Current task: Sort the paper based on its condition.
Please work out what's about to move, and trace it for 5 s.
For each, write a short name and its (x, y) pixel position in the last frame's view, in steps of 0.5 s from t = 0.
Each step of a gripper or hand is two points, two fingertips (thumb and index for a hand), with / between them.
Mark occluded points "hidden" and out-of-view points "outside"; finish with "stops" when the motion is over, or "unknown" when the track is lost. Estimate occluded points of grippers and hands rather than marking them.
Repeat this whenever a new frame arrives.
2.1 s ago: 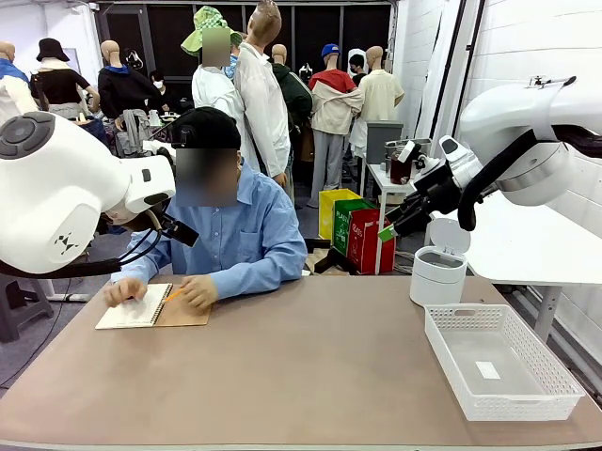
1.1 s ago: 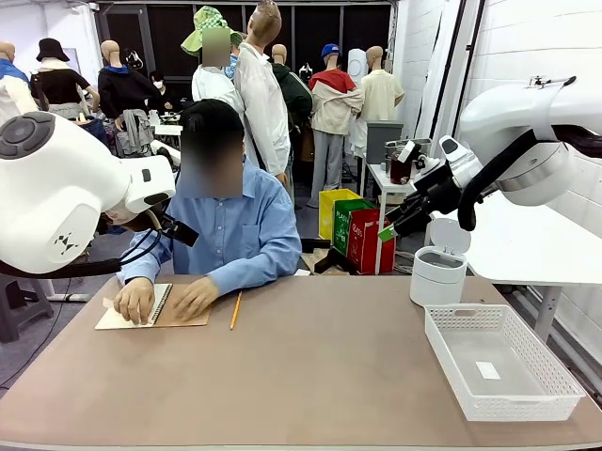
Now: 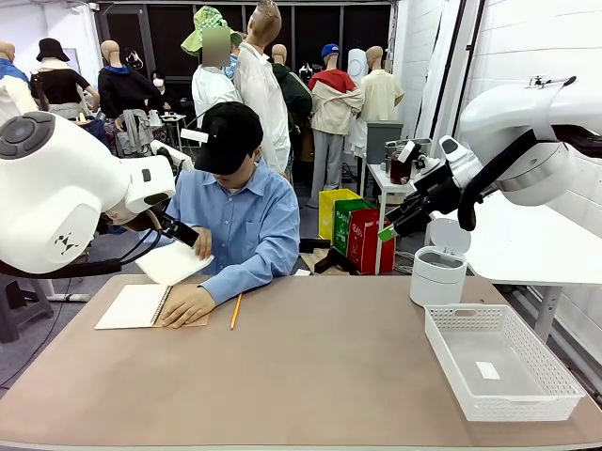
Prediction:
white sheet of notebook paper: (174, 261) (186, 250) (186, 252) (218, 250) (250, 249) (292, 273) (312, 281) (317, 279) stops
hand on the left: (200, 252)/(202, 259) (192, 233)/(197, 235) (182, 235)/(186, 240) (180, 241)/(182, 248) (178, 247)/(178, 256) (178, 261)/(180, 270) (177, 263)/(179, 272) (178, 264)/(180, 273) (180, 266)/(182, 275) (182, 267)/(183, 276) (186, 268)/(186, 276)
hand on the right: (165, 315)/(162, 324) (165, 315)/(163, 324) (182, 276)/(180, 286) (225, 271)/(220, 279) (268, 266)/(261, 273) (305, 276)/(295, 285) (318, 281)/(309, 293) (323, 279)/(314, 290) (323, 277)/(315, 288) stops
robot's right gripper: (389, 221)/(381, 237) (389, 221)/(381, 237) (389, 221)/(381, 237) (389, 221)/(381, 237) (389, 221)/(381, 237) (389, 221)/(381, 237) (391, 227)/(380, 237) (395, 240)/(381, 225) (396, 243)/(382, 224) (392, 250)/(379, 223) (386, 275)/(372, 240)

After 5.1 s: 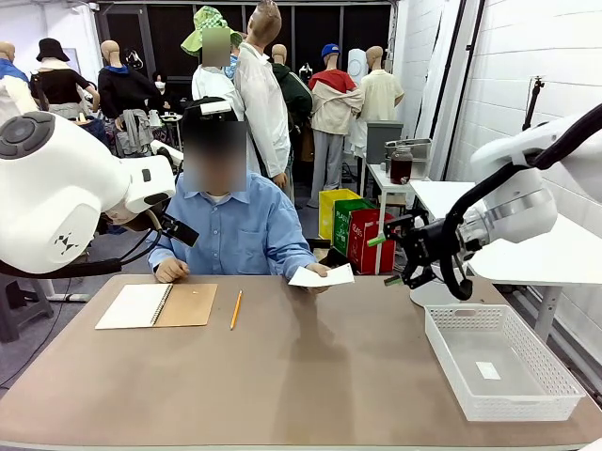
white sheet of notebook paper: (322, 276) (327, 279) (331, 280) (334, 280) (336, 281) (336, 280) (365, 282) (402, 285) (439, 288) (457, 309) (469, 335)
orange pencil: (236, 310) (236, 310) (236, 310) (236, 310) (236, 310) (236, 310) (236, 310) (236, 310) (235, 310) (220, 292) (200, 270)
hand on the left: (187, 269)/(186, 276) (189, 269)/(185, 276) (190, 269)/(185, 276) (190, 270)/(184, 276) (190, 270)/(184, 276) (190, 270)/(184, 276) (190, 269)/(185, 276) (191, 269)/(185, 276) (191, 269)/(185, 276) (196, 267)/(189, 274) (202, 265)/(195, 272)
hand on the right: (325, 275)/(318, 287) (329, 277)/(321, 290) (331, 278)/(324, 290) (332, 278)/(326, 290) (334, 278)/(327, 290) (336, 276)/(329, 289) (308, 283)/(305, 292) (274, 291)/(274, 296) (239, 299)/(244, 299) (220, 281)/(225, 284) (204, 256)/(209, 264)
robot's right gripper: (385, 282)/(370, 246) (372, 298)/(361, 261) (362, 295)/(355, 265) (361, 295)/(355, 267) (358, 290)/(354, 273) (359, 282)/(359, 282) (365, 280)/(365, 280) (415, 264)/(415, 264) (455, 276)/(454, 276) (480, 309)/(479, 309) (487, 329)/(486, 329)

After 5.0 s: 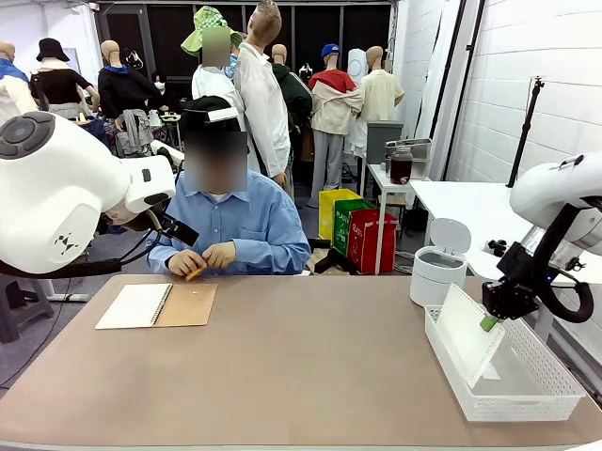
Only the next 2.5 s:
white sheet of notebook paper: (469, 335) (471, 349) (474, 356) (480, 362) stops
orange pencil: (200, 270) (192, 272) (183, 293) stops
hand on the left: (202, 265)/(195, 272) (197, 276)/(191, 286) (188, 297)/(178, 303) (183, 276)/(178, 283) (182, 268)/(178, 276) (183, 270)/(180, 278)
hand on the right: (204, 256)/(209, 264) (205, 257)/(207, 261) (210, 265)/(212, 270) (212, 273)/(212, 280) (213, 278)/(213, 286) (213, 279)/(213, 288)
robot's right gripper: (487, 329)/(486, 329) (484, 344)/(484, 343) (502, 356)/(488, 353) (525, 353)/(488, 347) (533, 333)/(488, 329) (533, 333)/(488, 330)

